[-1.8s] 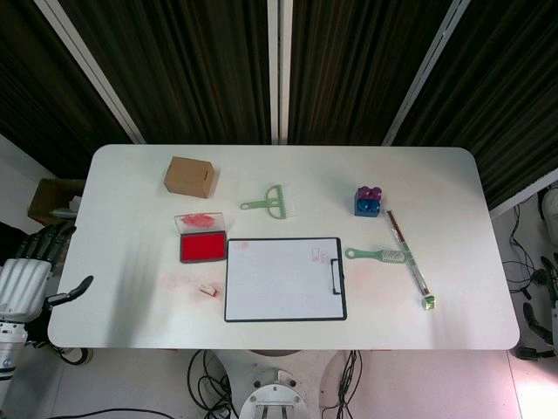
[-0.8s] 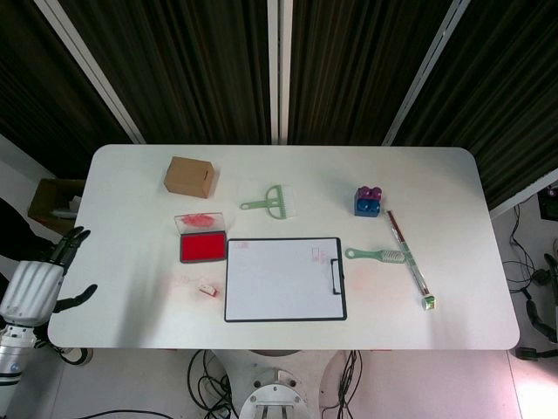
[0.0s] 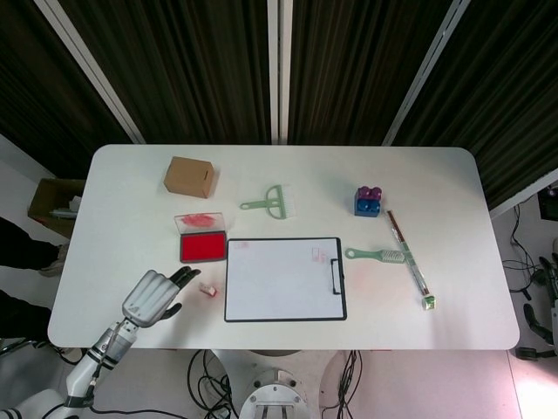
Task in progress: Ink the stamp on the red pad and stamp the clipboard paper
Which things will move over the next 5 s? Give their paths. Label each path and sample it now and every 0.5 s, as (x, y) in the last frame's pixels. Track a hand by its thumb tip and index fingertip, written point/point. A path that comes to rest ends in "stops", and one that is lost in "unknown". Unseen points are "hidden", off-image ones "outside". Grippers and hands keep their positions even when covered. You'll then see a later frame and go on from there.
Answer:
small white stamp with red base: (208, 290) (208, 290) (208, 290) (208, 290) (208, 290) (208, 269) (209, 251) (209, 244) (207, 243) (209, 243) (234, 247)
left robot hand: (180, 306)/(200, 271) (201, 300)/(214, 279) (205, 297)/(215, 282) (206, 296)/(214, 283) (207, 295)/(213, 285) (208, 274)/(213, 261) (209, 256)/(213, 241) (210, 249)/(213, 236) (208, 249)/(211, 236) (210, 248)/(214, 235) (234, 252)/(239, 239)
right robot hand: (527, 306)/(541, 258) (532, 305)/(547, 258) (539, 306)/(556, 258) (537, 306)/(554, 259) (535, 307)/(552, 260) (533, 307)/(549, 260) (534, 307)/(548, 260) (541, 308)/(556, 262) (538, 309)/(554, 262) (534, 307)/(550, 260) (533, 308)/(548, 261)

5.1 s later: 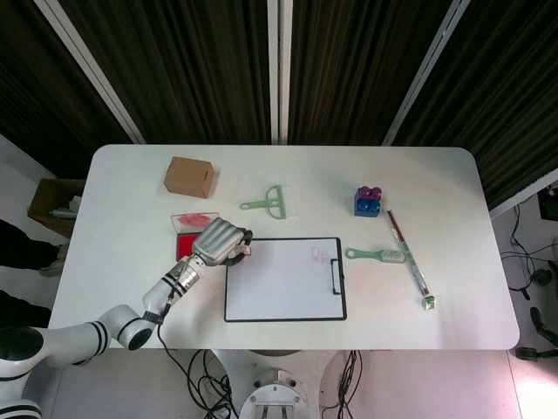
small white stamp with red base: (242, 250) (243, 254) (242, 250) (242, 250) (242, 250) (242, 251) (242, 251) (235, 252) (192, 273) (181, 279) (180, 282)
left robot hand: (242, 255)/(247, 242) (243, 259)/(249, 247) (242, 255)/(248, 242) (242, 255)/(248, 242) (242, 255)/(247, 242) (242, 257)/(247, 244) (242, 257)/(247, 244) (235, 257)/(239, 244) (193, 279)/(196, 265) (183, 285)/(185, 272) (182, 286)/(185, 274)

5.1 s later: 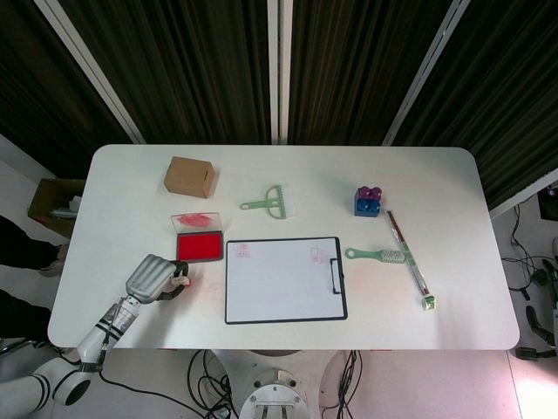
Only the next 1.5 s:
left robot hand: (182, 286)/(185, 274) (180, 288)/(184, 274) (168, 286)/(173, 261) (127, 274)/(117, 235)
right robot hand: (529, 307)/(544, 260) (533, 307)/(548, 261) (537, 307)/(551, 262) (549, 308)/(556, 264)

